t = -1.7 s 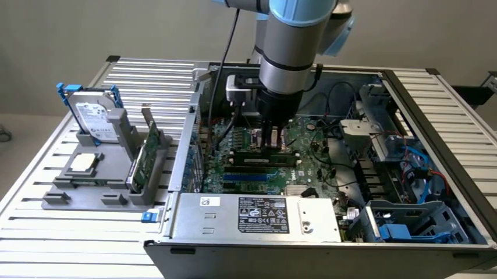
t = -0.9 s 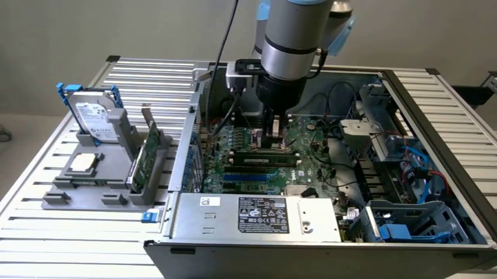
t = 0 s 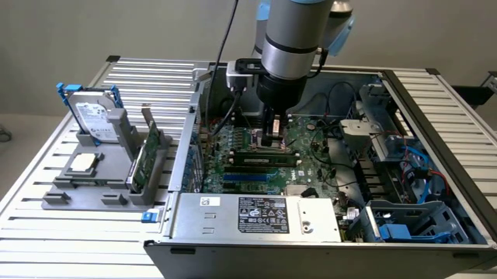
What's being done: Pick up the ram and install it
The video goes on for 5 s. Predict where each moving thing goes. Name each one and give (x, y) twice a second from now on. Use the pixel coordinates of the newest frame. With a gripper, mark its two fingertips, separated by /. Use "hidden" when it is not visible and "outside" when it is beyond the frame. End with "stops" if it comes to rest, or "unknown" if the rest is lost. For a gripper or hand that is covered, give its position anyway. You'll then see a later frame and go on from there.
gripper: (266, 142)/(266, 143) (266, 142)/(266, 143) (266, 142)/(266, 143) (266, 144)/(266, 144) (265, 147)/(265, 147) (264, 150)/(264, 150) (261, 151)/(261, 151) stops

